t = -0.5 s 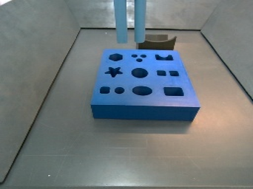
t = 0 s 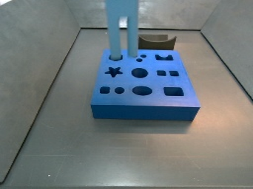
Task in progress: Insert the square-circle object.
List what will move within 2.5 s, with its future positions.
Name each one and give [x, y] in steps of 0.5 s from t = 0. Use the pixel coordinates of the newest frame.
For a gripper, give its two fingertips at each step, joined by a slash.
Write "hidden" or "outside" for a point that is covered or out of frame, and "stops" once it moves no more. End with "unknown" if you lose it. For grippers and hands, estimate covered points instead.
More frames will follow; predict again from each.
light blue square-circle peg: [123, 17] [113, 41] [111, 56] [111, 64] [111, 72] [111, 79]
robot gripper: outside [94, 30]/[131, 29] [93, 47]/[128, 46] [94, 55]/[128, 54] [95, 63]/[127, 63] [96, 71]/[127, 71]

